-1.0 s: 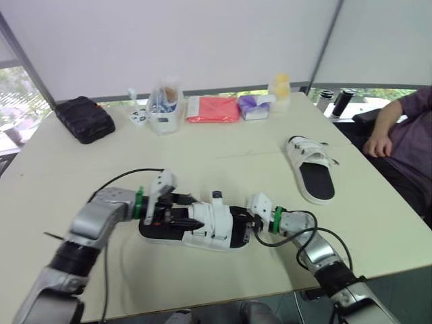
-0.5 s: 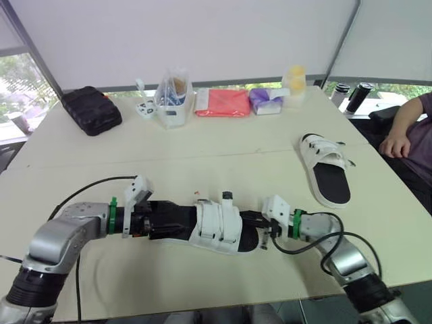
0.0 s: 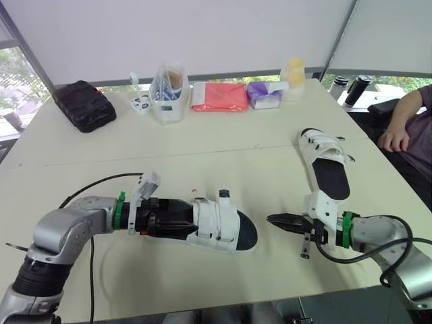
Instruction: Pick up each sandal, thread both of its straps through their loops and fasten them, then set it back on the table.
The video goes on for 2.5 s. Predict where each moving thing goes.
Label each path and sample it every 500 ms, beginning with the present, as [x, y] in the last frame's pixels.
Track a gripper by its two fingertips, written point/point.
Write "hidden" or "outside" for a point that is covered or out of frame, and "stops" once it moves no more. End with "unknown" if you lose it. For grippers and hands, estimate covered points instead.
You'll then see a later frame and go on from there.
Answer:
white sandal with black insole: [201, 225] [201, 207] [202, 189] [197, 164] [188, 149] [186, 156]
left gripper: [198, 227]/[200, 220] [207, 206]/[207, 203] [216, 185]/[214, 186] [213, 153]/[211, 157] [196, 126]/[196, 131] [190, 128]/[191, 134]
right gripper: [267, 217]/[267, 219] [269, 214]/[269, 216] [271, 211]/[271, 213] [269, 206]/[269, 208] [263, 201]/[263, 203] [262, 200]/[262, 202]

